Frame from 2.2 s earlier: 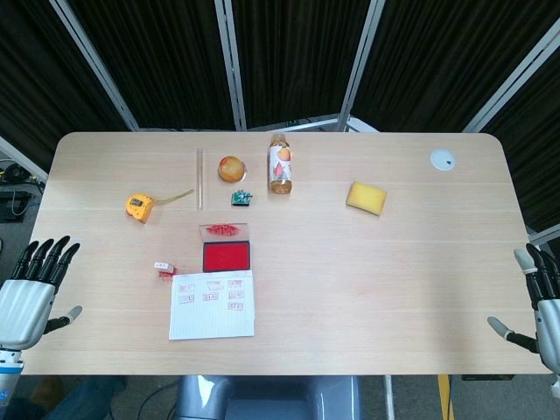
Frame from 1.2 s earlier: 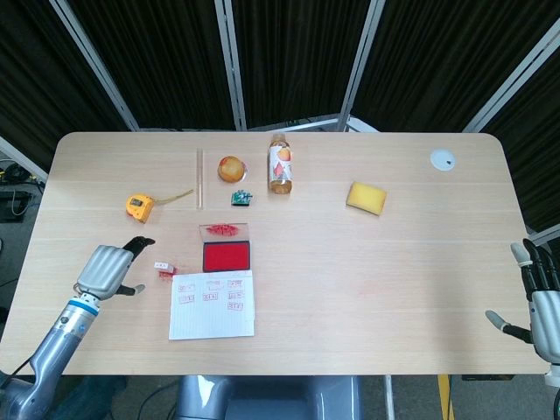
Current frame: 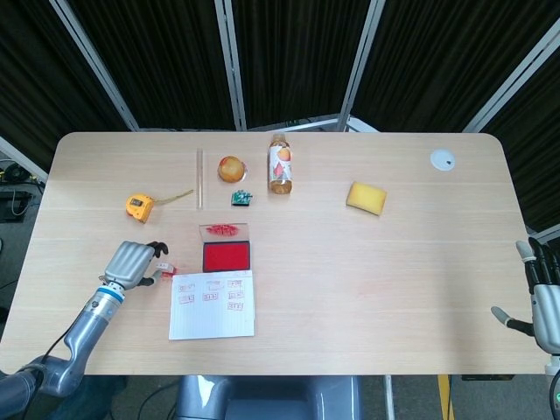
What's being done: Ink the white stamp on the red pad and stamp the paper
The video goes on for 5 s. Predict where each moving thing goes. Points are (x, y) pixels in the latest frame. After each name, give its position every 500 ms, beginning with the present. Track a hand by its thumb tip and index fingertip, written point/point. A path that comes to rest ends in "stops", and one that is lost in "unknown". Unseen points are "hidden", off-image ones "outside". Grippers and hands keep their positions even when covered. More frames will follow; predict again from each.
small white stamp: (165, 269) (165, 269) (165, 269) (166, 269) (170, 266) (192, 258) (214, 253) (221, 253) stops
left robot hand: (160, 271)/(167, 253) (165, 270)/(171, 255) (166, 269)/(170, 258) (167, 269)/(168, 261) (170, 268)/(171, 259) (192, 260)/(193, 250) (216, 254)/(217, 245) (223, 254)/(223, 245) stops
right robot hand: (493, 308)/(518, 242) (494, 307)/(520, 242) (496, 306)/(523, 240) (496, 306)/(523, 240) (496, 306)/(524, 240) (500, 304)/(530, 238) (505, 302)/(538, 237) stops

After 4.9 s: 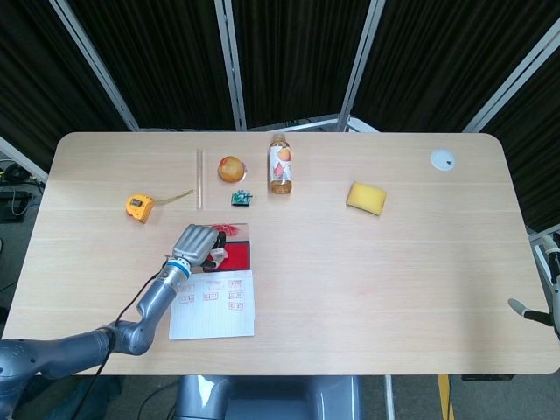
small white stamp: (219, 255) (218, 255) (209, 272) (197, 301) (203, 304) (207, 308) (208, 309) (208, 309) (208, 309) (208, 301) (192, 280)
left robot hand: (221, 256)/(221, 248) (220, 257)/(220, 249) (211, 275)/(213, 265) (198, 304)/(200, 294) (204, 307)/(207, 297) (208, 312)/(212, 302) (209, 312)/(213, 303) (209, 312)/(213, 303) (209, 312)/(212, 302) (209, 306)/(211, 295) (194, 285)/(195, 274)

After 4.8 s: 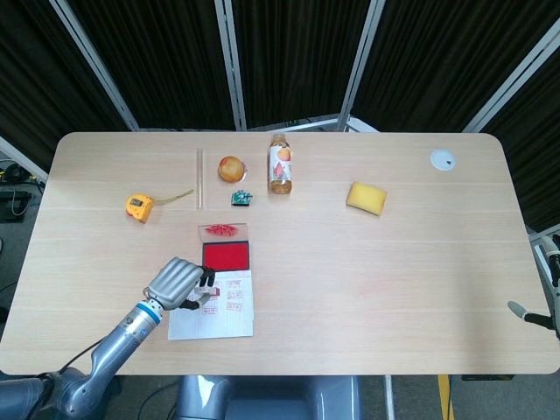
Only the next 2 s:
small white stamp: (207, 291) (170, 263) (163, 266) stops
left robot hand: (208, 296)/(211, 285) (172, 269)/(172, 257) (165, 270)/(166, 259) stops

